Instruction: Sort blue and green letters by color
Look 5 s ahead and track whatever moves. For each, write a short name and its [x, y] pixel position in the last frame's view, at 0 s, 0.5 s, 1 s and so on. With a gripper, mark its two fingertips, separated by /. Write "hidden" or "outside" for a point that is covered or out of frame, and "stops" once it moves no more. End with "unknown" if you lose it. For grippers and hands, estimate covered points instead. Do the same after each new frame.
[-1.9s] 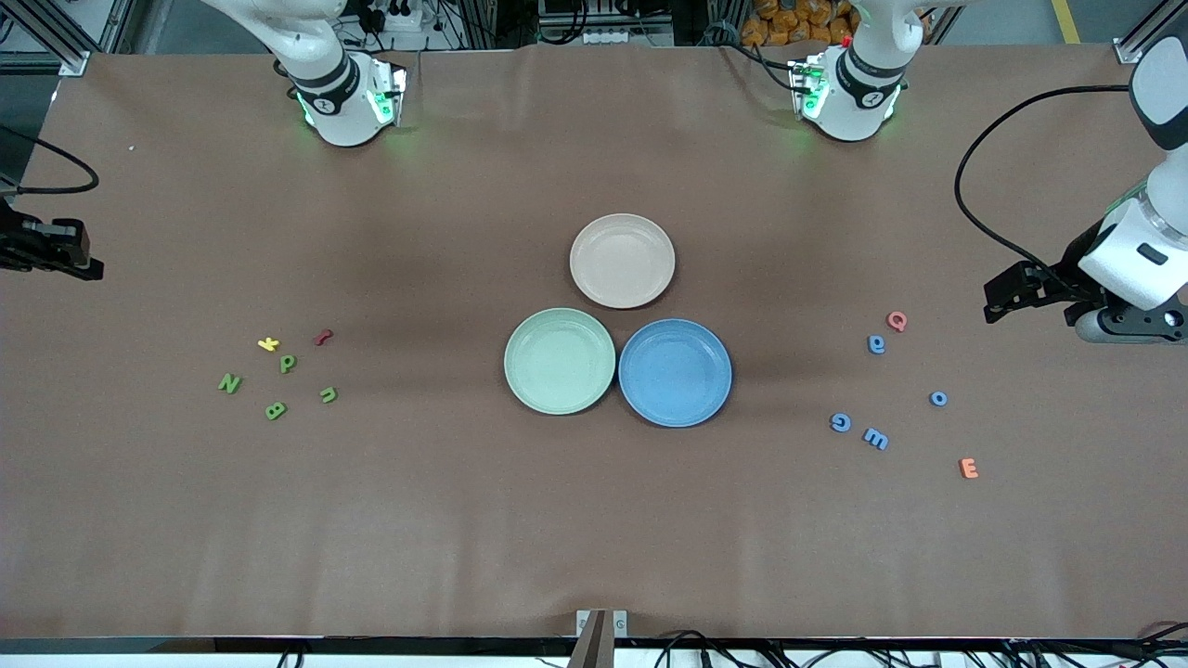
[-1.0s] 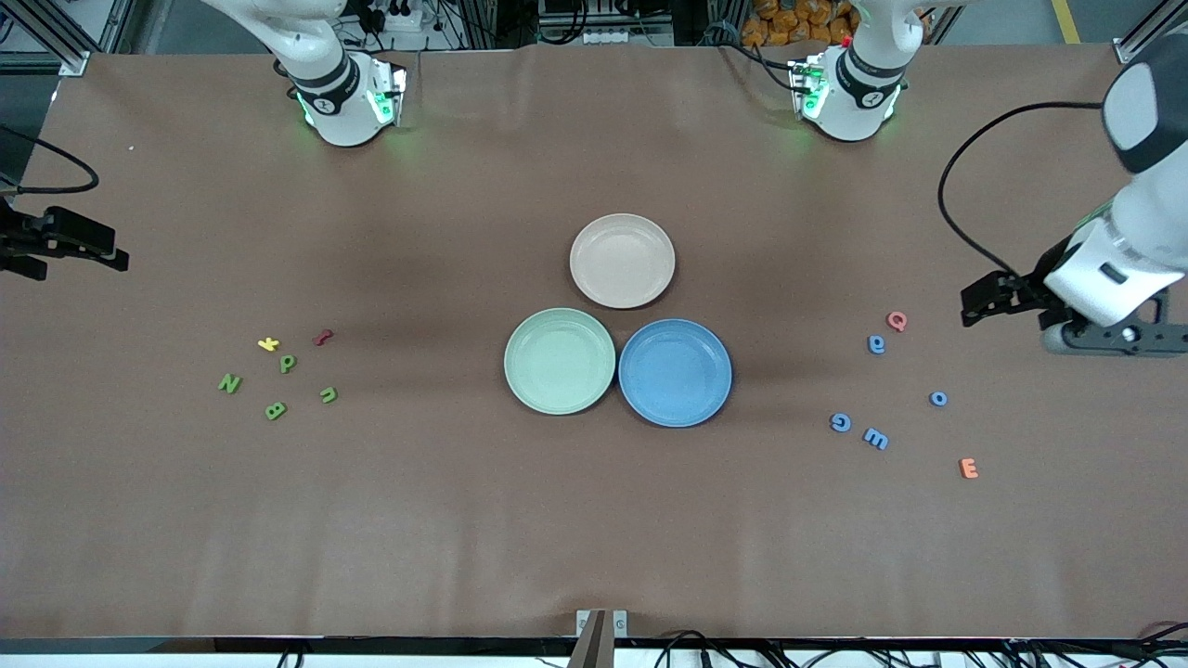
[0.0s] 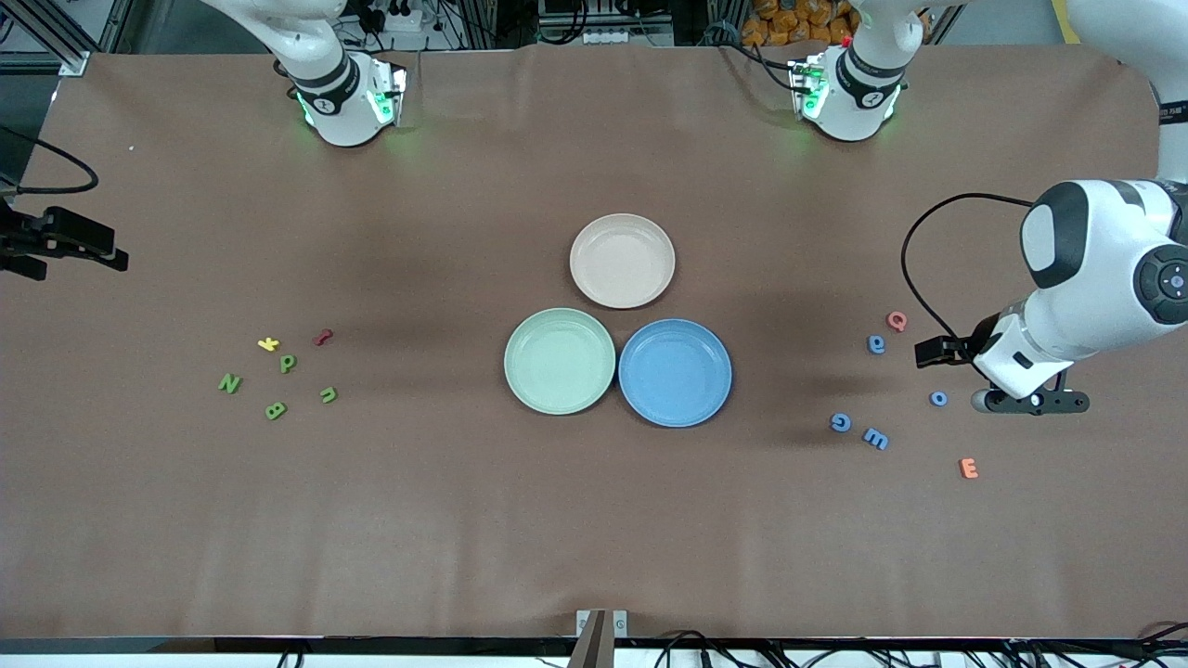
robot's left gripper: [921, 364]/[978, 364] [939, 361]/[996, 365] [922, 357]/[976, 362] [927, 354]/[980, 359] [933, 361]/[984, 364] [944, 369]/[996, 374] [930, 391]/[980, 393] [923, 393]/[971, 396] [930, 396]/[959, 396] [938, 398]/[952, 398] [924, 409]/[940, 408]
robot's right gripper: [51, 273]/[126, 264] [62, 282]/[134, 273] [80, 306]/[150, 296] [104, 319]/[169, 319] [149, 341]/[206, 350] [193, 386]/[238, 405] [240, 386]/[278, 407] [310, 383]/[344, 405] [305, 376]/[342, 397] [300, 369]/[338, 388] [299, 378]/[338, 398]

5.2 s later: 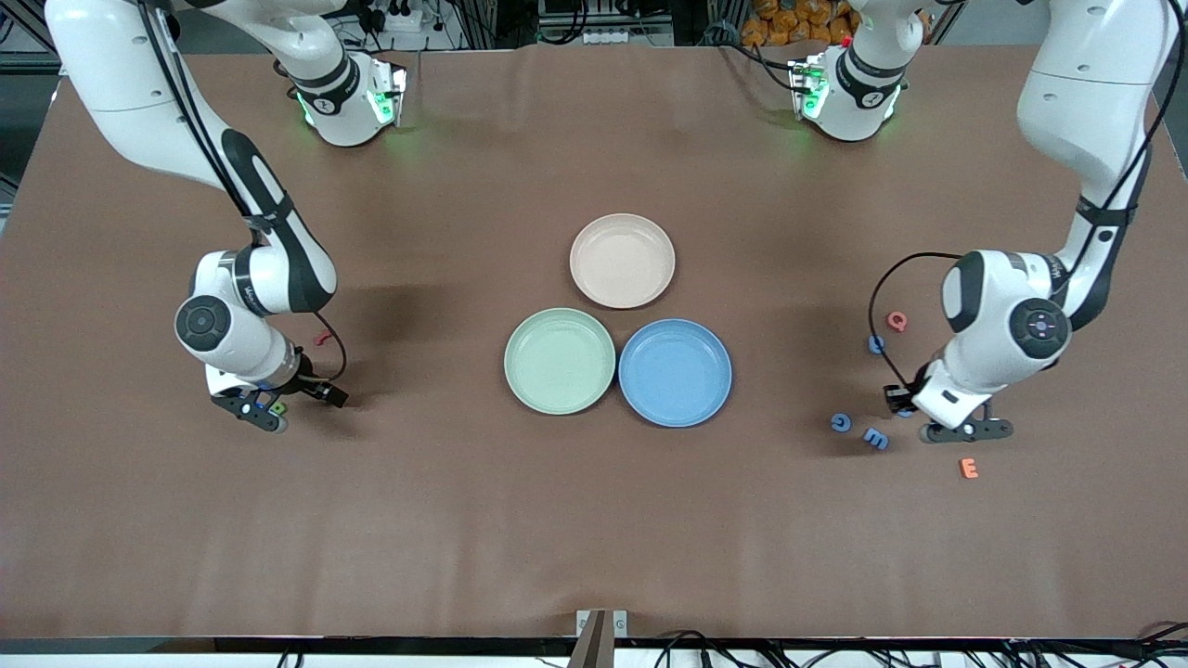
small round blue letter: [904, 408] hidden hidden hidden hidden hidden [702, 369] stops
robot's left gripper: [893, 409]/[908, 408] [788, 380]/[803, 377] [709, 351]/[724, 346] [702, 356]/[715, 351] [690, 364]/[725, 351] [705, 376]/[751, 362] [770, 397]/[818, 392] [811, 408]/[860, 415] [817, 414]/[864, 422] [826, 420]/[851, 424] [827, 422]/[845, 423]
robot's right gripper: [300, 381]/[340, 401] [311, 386]/[347, 405] [320, 395]/[335, 404] [318, 397]/[333, 406] [302, 403]/[314, 410] [320, 402]/[333, 410] [433, 387]/[446, 396] [506, 381]/[518, 390] [540, 364]/[552, 373] [517, 366]/[550, 386] [411, 399]/[455, 421]

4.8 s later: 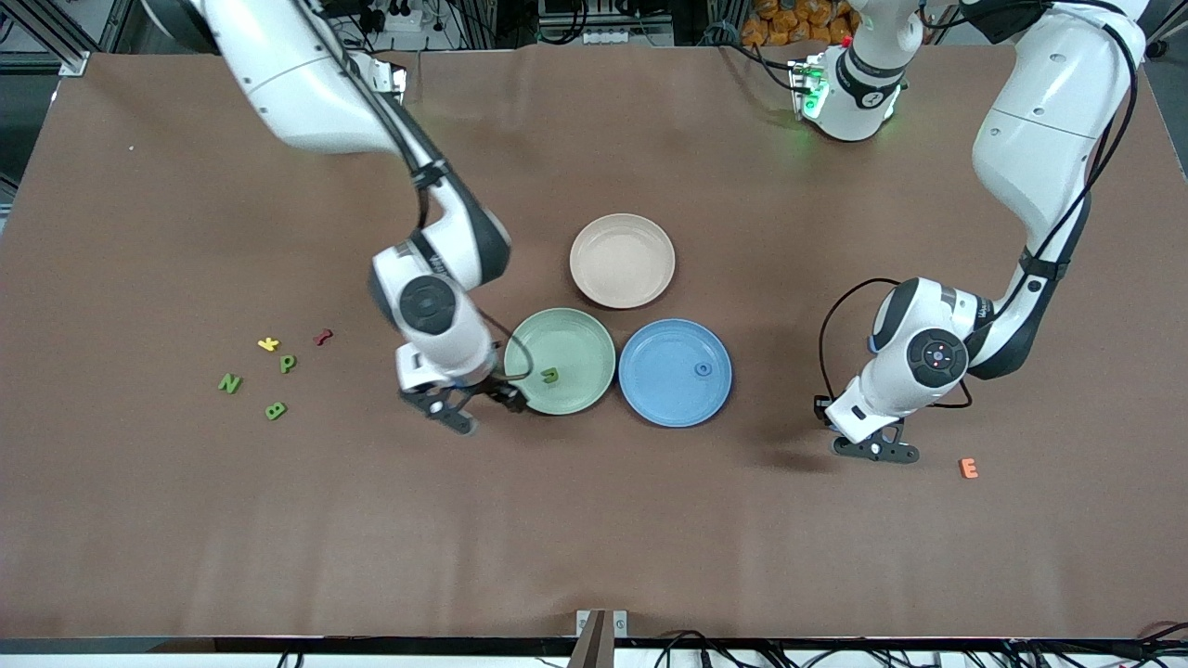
robot's left gripper: [829, 421]/[847, 423] [807, 420]/[825, 420] [760, 401]/[778, 399] [703, 373]/[721, 369] [682, 361]/[700, 356] [673, 358]/[699, 351] [672, 364]/[719, 353] [716, 378]/[766, 372] [777, 373]/[829, 372] [826, 369]/[877, 366] [859, 363]/[909, 360]
robot's right gripper: [471, 382]/[513, 406] [331, 409]/[375, 429] [232, 415]/[276, 436] [213, 419]/[256, 439] [241, 410]/[282, 428] [250, 406]/[290, 423] [253, 402]/[293, 419] [268, 411]/[280, 416] [270, 412]/[281, 418] [341, 416]/[352, 424] [436, 401]/[446, 409]

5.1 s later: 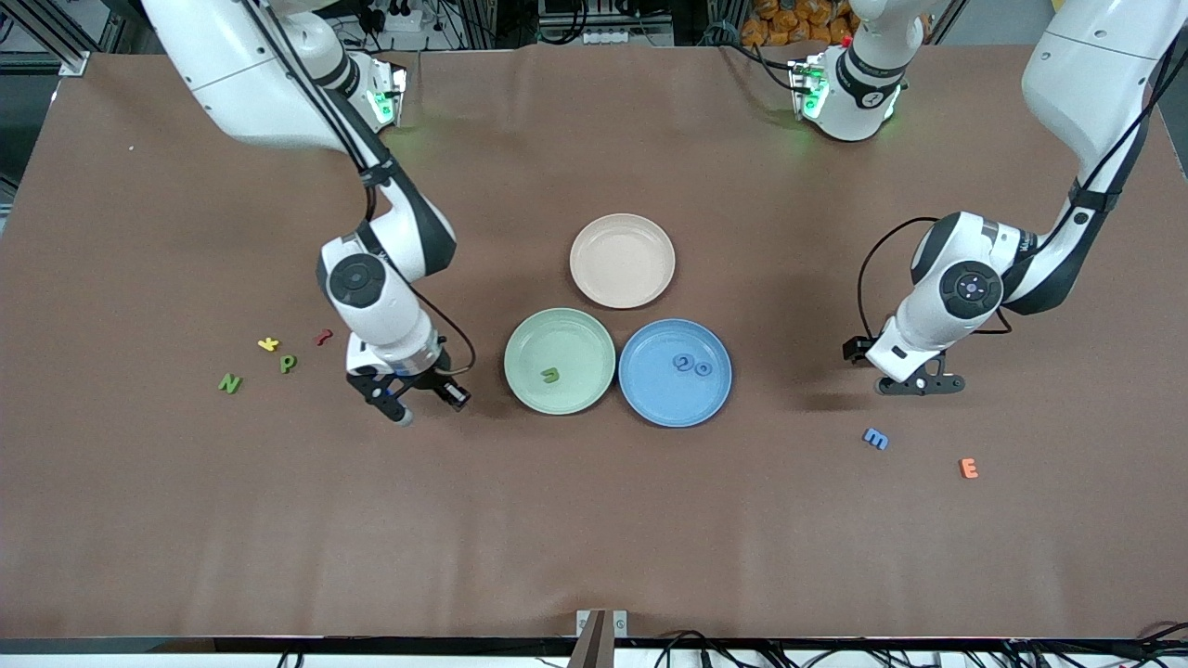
robot's left gripper: [856, 360]/[906, 357] [839, 349]/[887, 349] [851, 346]/[898, 347] [851, 347]/[888, 348] [865, 349]/[879, 349] [825, 355]/[839, 354] [765, 349]/[779, 346] [706, 337]/[720, 333] [664, 341]/[677, 335] [658, 354]/[691, 339] [705, 373]/[753, 361]
robot's right gripper: [450, 398]/[461, 407] [516, 383]/[526, 392] [548, 362]/[558, 371] [544, 354]/[564, 370] [480, 367]/[520, 391] [363, 388]/[405, 410] [230, 381]/[275, 398] [175, 374]/[224, 386] [175, 376]/[222, 388] [190, 386]/[236, 398] [200, 387]/[244, 399]

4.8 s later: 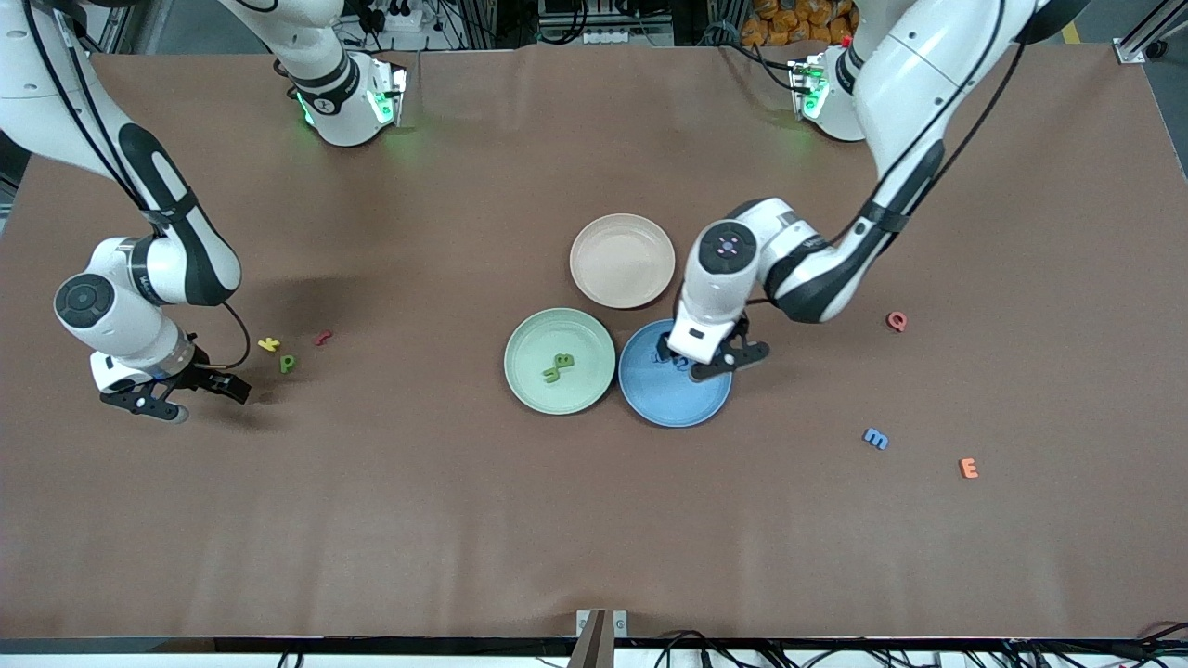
green letter N: hidden hidden [230, 384] [230, 384] [228, 382] hidden hidden hidden hidden hidden [563, 386]
robot's left gripper: [675, 359]/[721, 343] [756, 389]/[806, 383] [815, 395]/[866, 406] [865, 407]/[913, 431] [857, 427]/[903, 451] [857, 432]/[898, 454] [867, 442]/[888, 451] [845, 433]/[866, 439] [767, 402]/[788, 400] [695, 372]/[715, 365] [685, 373]/[716, 361]
robot's right gripper: [198, 387]/[242, 399] [207, 382]/[250, 394] [213, 376]/[256, 388] [219, 380]/[244, 388] [221, 381]/[236, 386] [265, 391]/[279, 398] [377, 393]/[390, 402] [473, 381]/[485, 391] [531, 376]/[543, 387] [546, 366]/[557, 376] [535, 360]/[562, 382]

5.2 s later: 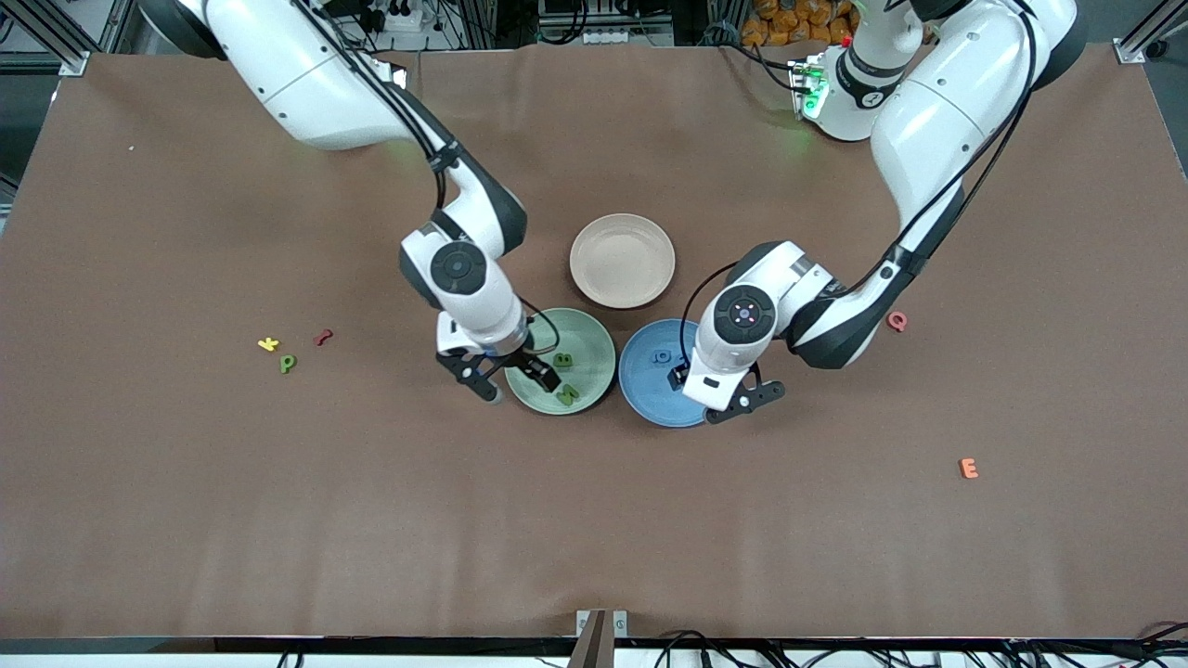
robot's left gripper: [686, 382]/[731, 364] [704, 395]/[751, 375] [728, 392]/[779, 381] [771, 377]/[825, 382] [855, 326]/[914, 342] [956, 265]/[1030, 275] [989, 252]/[1069, 265] [1003, 250]/[1082, 262] stops
robot's right gripper: [512, 359]/[548, 386] [378, 386]/[417, 411] [290, 374]/[331, 396] [270, 355]/[311, 374] [268, 345]/[309, 363] [274, 348]/[307, 363] [268, 350]/[301, 364] [268, 354]/[297, 366] stops

